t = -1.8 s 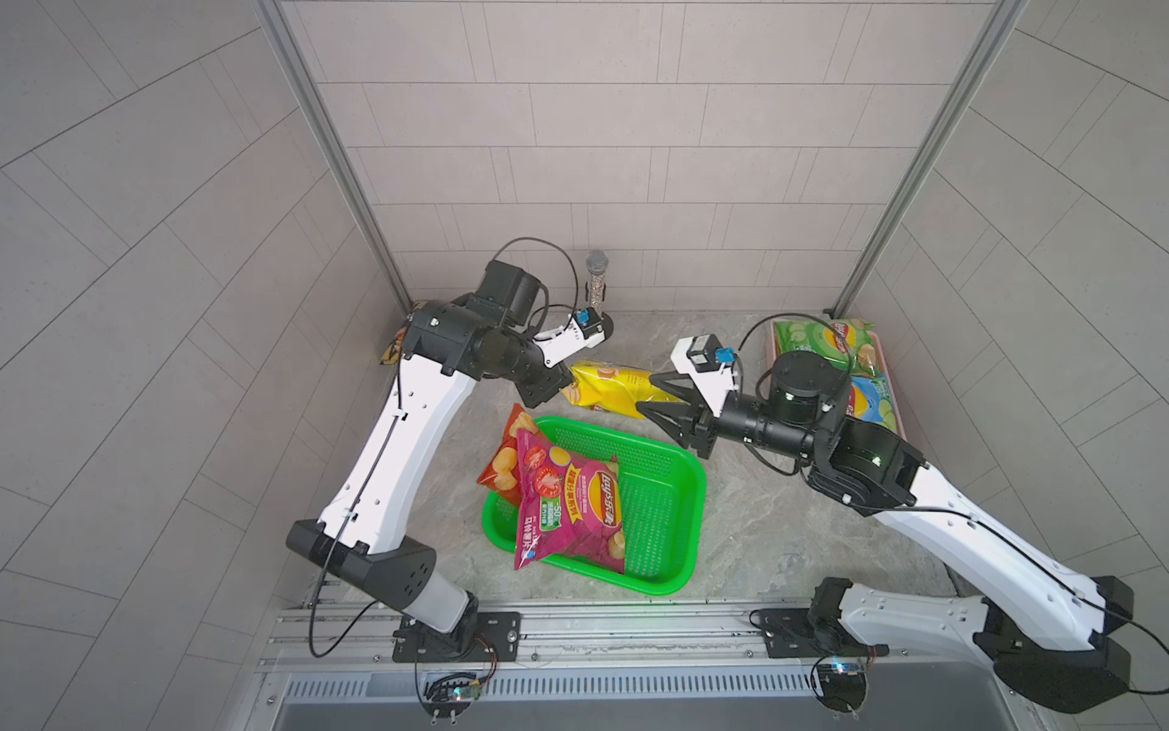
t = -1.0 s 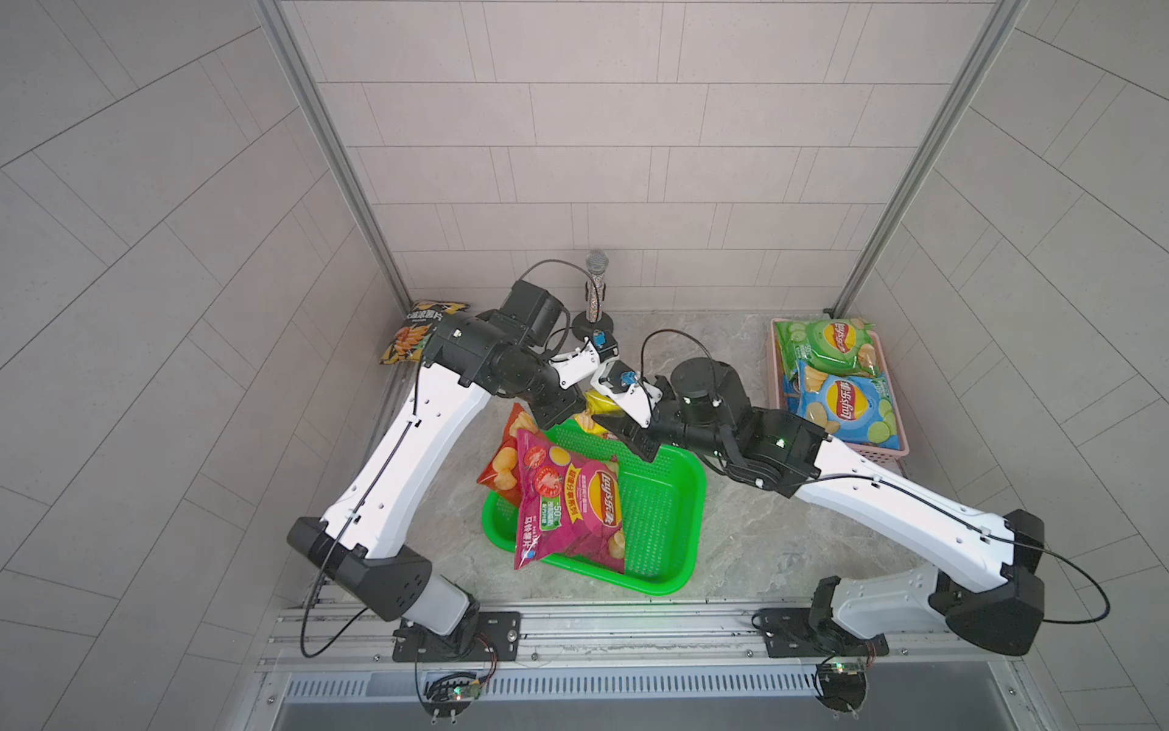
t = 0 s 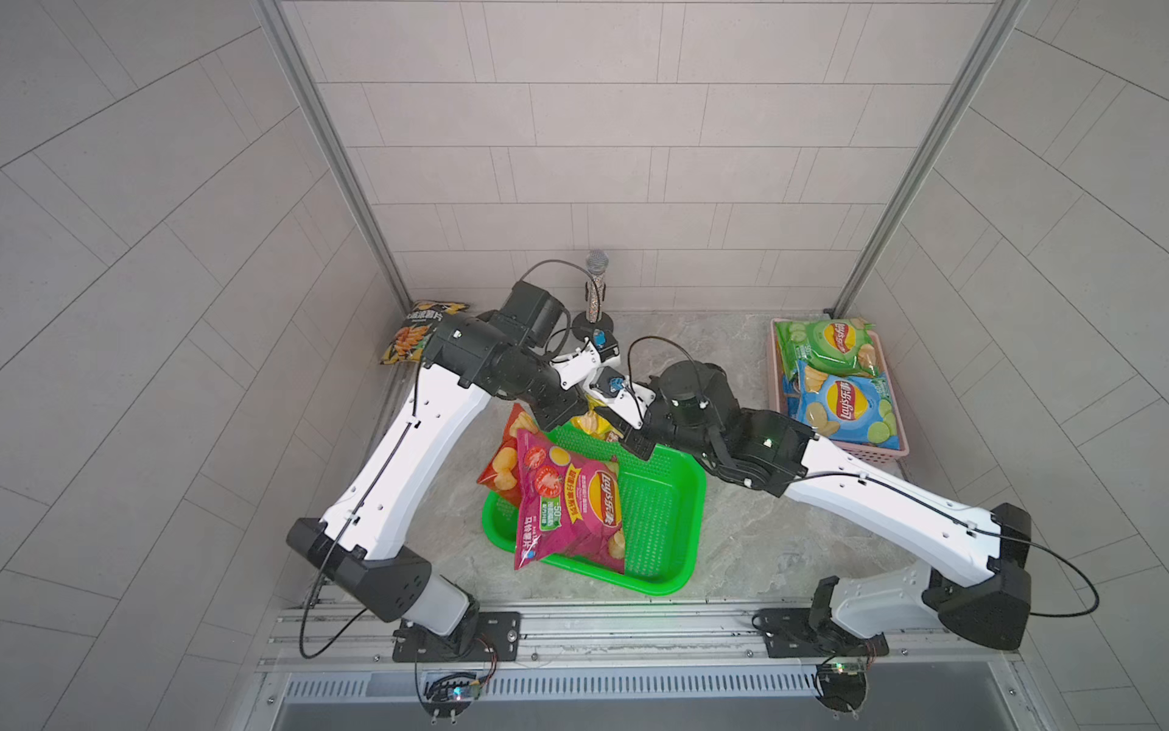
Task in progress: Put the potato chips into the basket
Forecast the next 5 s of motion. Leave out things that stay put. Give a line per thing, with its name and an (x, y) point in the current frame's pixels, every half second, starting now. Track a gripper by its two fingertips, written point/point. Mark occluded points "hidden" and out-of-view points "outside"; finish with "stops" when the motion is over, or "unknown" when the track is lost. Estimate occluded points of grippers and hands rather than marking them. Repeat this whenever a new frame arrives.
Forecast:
yellow chip bag: (605, 417) (606, 420) (648, 420) (669, 434) (646, 438) (633, 445) (633, 468) (638, 488) (641, 499) (642, 501) (647, 493)
left gripper: (590, 404)/(584, 411) (592, 402)/(583, 417) (574, 369)/(546, 402) (505, 376)/(495, 407) (499, 407)/(493, 438) stops
right gripper: (601, 402)/(595, 409) (605, 400)/(599, 406) (654, 393)/(648, 400) (676, 401)/(672, 409) (654, 407)/(650, 414) (643, 416)/(640, 425) (669, 396)/(679, 433) (641, 418)/(639, 449) (602, 453)/(588, 471) (597, 462)/(583, 477) (626, 460)/(619, 467)

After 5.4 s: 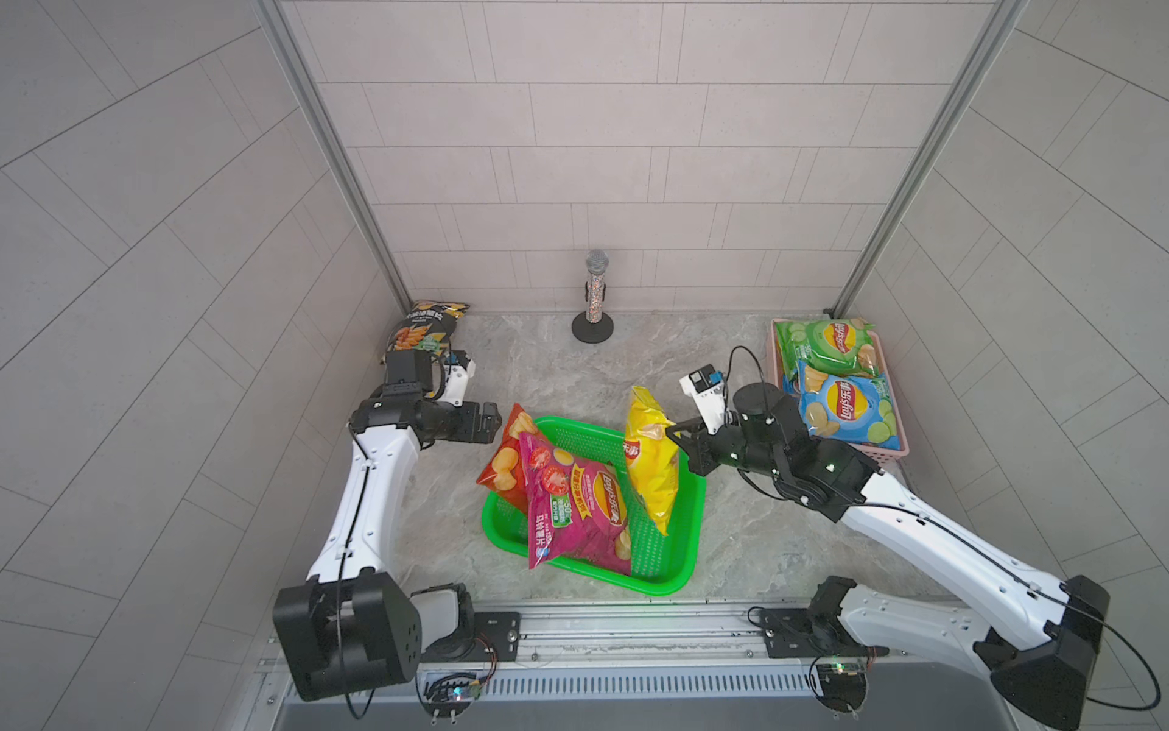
yellow chip bag: (650, 457) (637, 442) (641, 452) (646, 457) (667, 481) (669, 481) (669, 479) (658, 472) stops
right gripper: (670, 426)/(665, 433) (661, 413)/(658, 420) (660, 420)/(656, 427) (680, 406)/(665, 428) (688, 392)/(665, 417) (698, 420)/(681, 437) (692, 430)/(680, 444) (670, 428)/(661, 439) (659, 439)/(651, 449) (659, 436)/(647, 447) (670, 408)/(652, 417)

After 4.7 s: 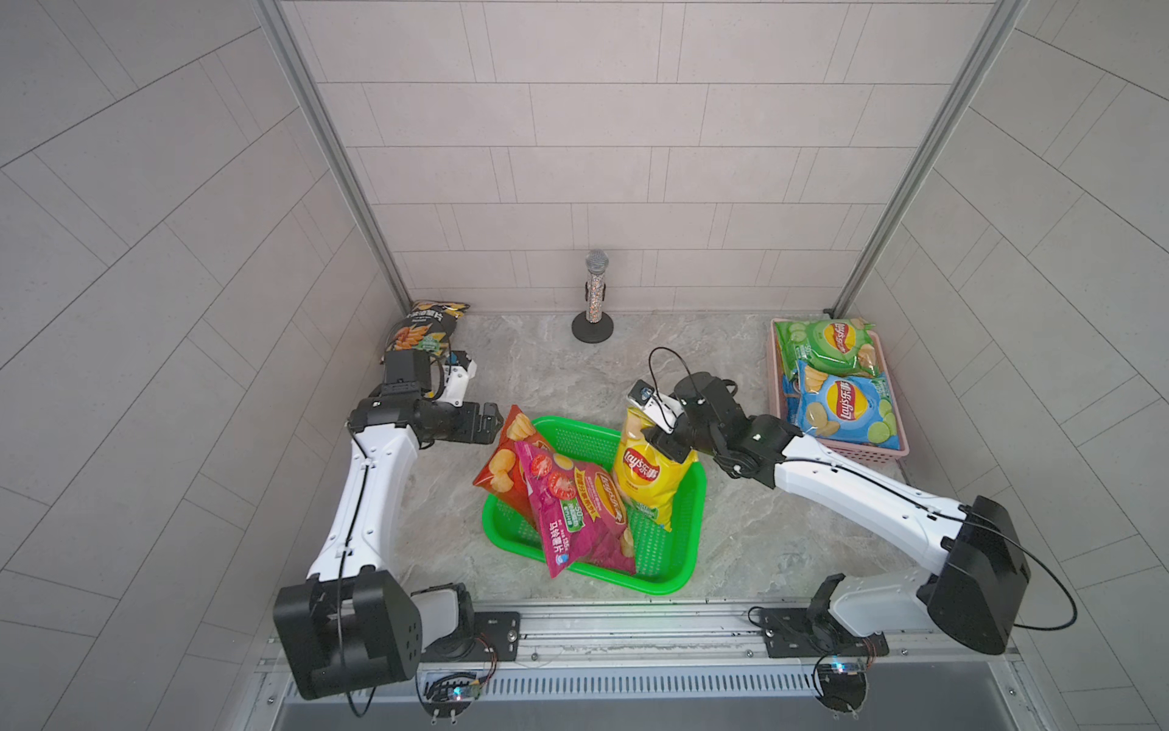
black and yellow chip bag: (422, 331) (422, 331) (422, 331) (421, 331) (420, 330) (419, 327) (427, 311) (463, 286) (541, 334) (559, 364) (558, 366)
left gripper: (502, 409)/(497, 440) (480, 380)/(476, 411) (466, 357)/(458, 384) (465, 345)/(456, 371) (461, 342)/(454, 364) (454, 340)/(450, 351) (447, 311)/(443, 322) (460, 286)/(457, 297) (509, 328)/(503, 337) (521, 348)/(515, 357) (522, 350)/(516, 360)
right gripper: (659, 422)/(643, 435) (680, 396)/(660, 401) (681, 405)/(661, 413) (680, 408)/(660, 417) (684, 403)/(662, 416) (694, 393)/(665, 415) (693, 392)/(666, 415) (670, 386)/(648, 400) (637, 371)/(628, 378) (606, 375)/(610, 391) (606, 370)/(607, 390)

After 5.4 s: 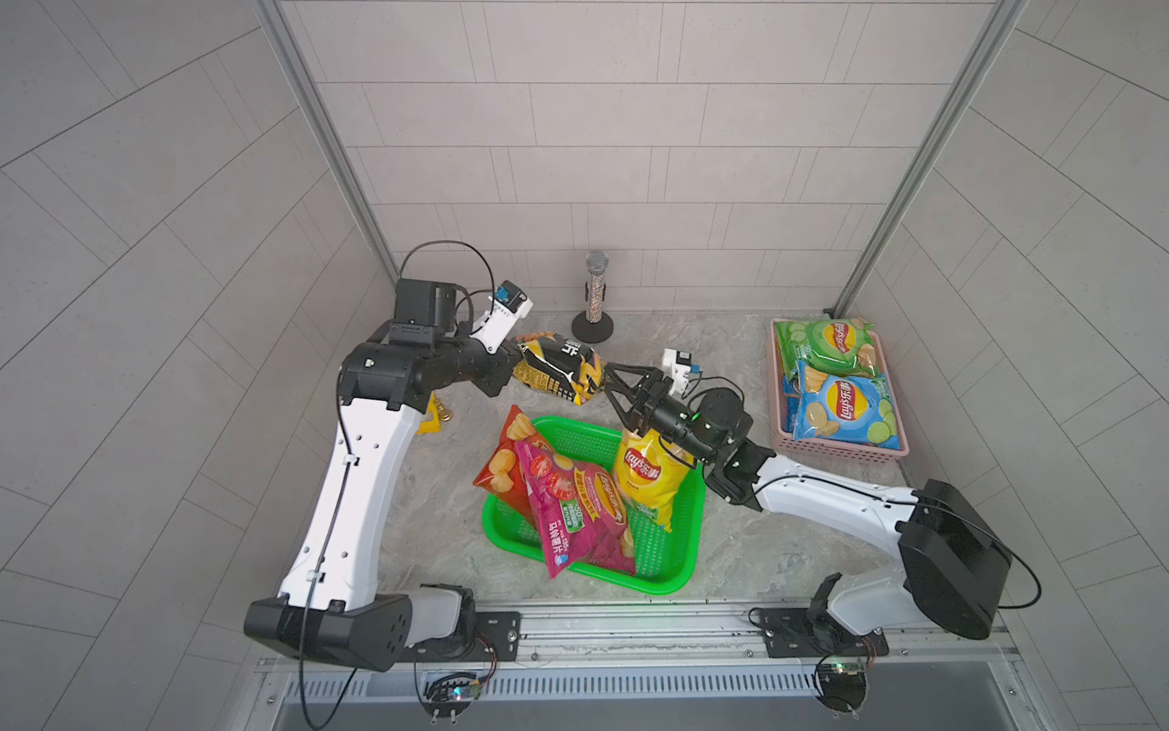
black and yellow chip bag: (557, 367) (559, 366) (560, 367) (570, 376) (593, 375) (642, 392) (671, 477) (674, 516) (663, 493) (663, 514) (669, 517)
left gripper: (522, 353)/(517, 362) (522, 350)/(517, 359) (524, 356)/(518, 365) (530, 374)/(525, 382) (543, 395)/(531, 416) (551, 416)/(538, 437) (526, 401)/(514, 426) (526, 421)/(515, 447) stops
right gripper: (606, 365)/(605, 389) (603, 373)/(605, 397) (607, 373)/(608, 394) (617, 370)/(617, 381) (637, 352)/(635, 359) (666, 356)/(664, 363) (685, 429)/(683, 436) (677, 470)/(672, 477) (663, 461)/(658, 468) (669, 471)/(665, 490) (689, 453)/(674, 473)

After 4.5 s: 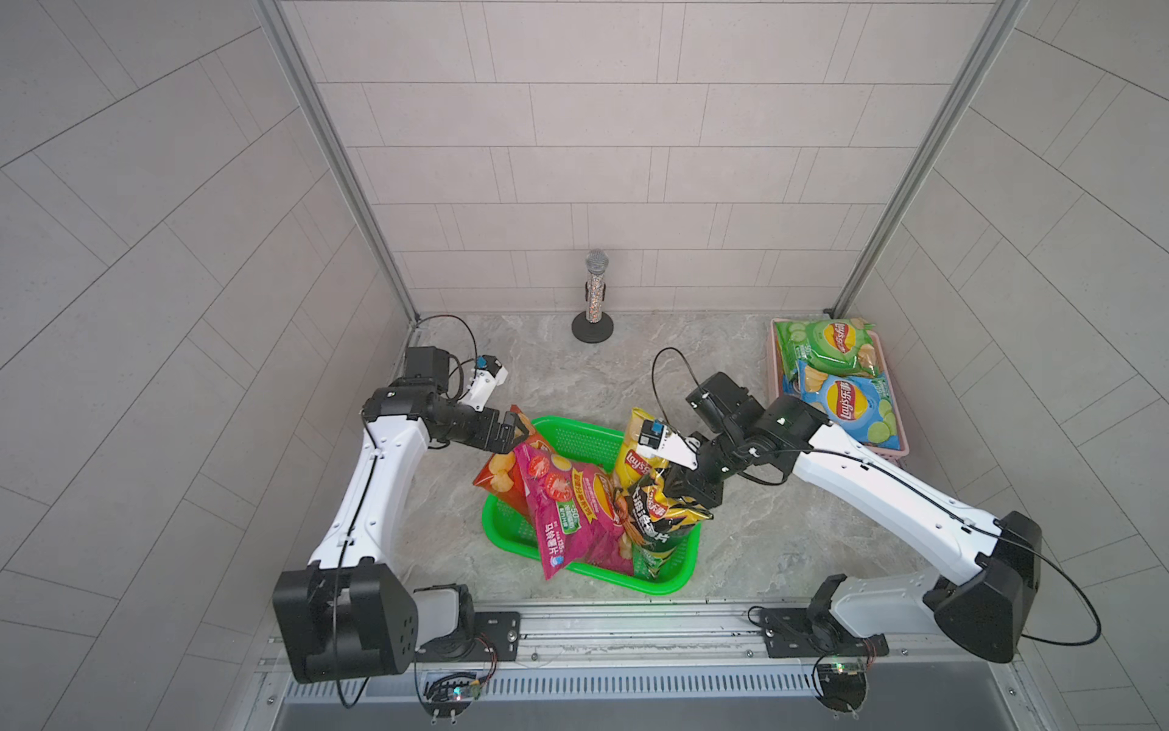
yellow chip bag: (652, 466) (654, 466) (655, 466) (655, 466) (656, 466) (656, 466) (656, 466) (661, 453) (660, 410) (659, 400) (659, 397)
black and yellow chip bag: (663, 514) (669, 517) (669, 517) (669, 517) (669, 517) (669, 516) (667, 515) (672, 494) (674, 442) (678, 434) (680, 433)
green plastic basket: (599, 506) (599, 506) (599, 506) (599, 506) (599, 506) (599, 506) (599, 506) (609, 497) (615, 446) (616, 435) (616, 433)
pink chip bag: (574, 510) (572, 508) (572, 508) (572, 508) (572, 508) (572, 508) (572, 508) (583, 505) (591, 454) (592, 443) (592, 442)
red chip bag: (519, 468) (519, 468) (519, 468) (519, 468) (519, 468) (519, 468) (519, 468) (530, 473) (544, 432) (547, 423) (548, 422)
left gripper: (526, 426)/(513, 451) (526, 424)/(513, 450) (520, 412)/(510, 440) (513, 400)/(507, 431) (508, 391)/(504, 424) (508, 391)/(504, 424) (508, 391)/(504, 424) (508, 391)/(504, 424) (508, 399)/(503, 432) (509, 415)/(504, 449) (510, 432)/(507, 465)
right gripper: (669, 471)/(665, 490) (689, 453)/(674, 473) (698, 481)/(684, 501) (707, 509)/(695, 528) (713, 530)/(703, 549) (709, 521)/(701, 543) (703, 514)/(698, 535) (715, 493)/(711, 510) (714, 431)/(712, 446) (737, 416)/(740, 438) (751, 414)/(755, 445)

